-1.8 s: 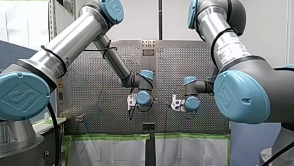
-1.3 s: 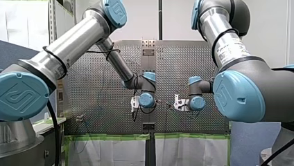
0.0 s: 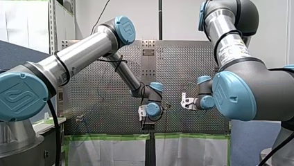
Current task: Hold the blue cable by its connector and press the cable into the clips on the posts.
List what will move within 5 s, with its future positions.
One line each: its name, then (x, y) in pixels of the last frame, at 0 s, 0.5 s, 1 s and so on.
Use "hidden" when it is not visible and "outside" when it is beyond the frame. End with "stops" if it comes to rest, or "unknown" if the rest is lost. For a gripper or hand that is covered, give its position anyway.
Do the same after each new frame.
robot's left gripper: (160, 110) (166, 106) (162, 104) (164, 107) (165, 103) (163, 101) (163, 104) (162, 106) (164, 104) (160, 107) (161, 108)
robot's right gripper: (191, 106) (194, 105) (195, 102) (196, 102) (198, 103) (198, 101) (198, 101) (199, 103) (202, 103) stops

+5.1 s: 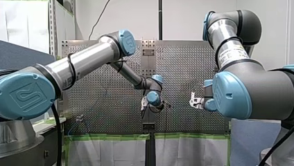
robot's left gripper: (162, 106) (164, 104) (166, 104) (165, 104) (166, 109) (168, 108) (171, 105) (171, 105) (169, 106) (169, 106) (168, 99)

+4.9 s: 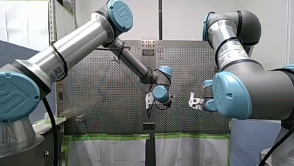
blue cable: (191, 99) (189, 98) (187, 97) (184, 96) (181, 95) (178, 95) (176, 94) stops
robot's left gripper: (169, 101) (163, 92) (155, 88) (150, 85) (144, 82) (137, 77) (130, 77) stops

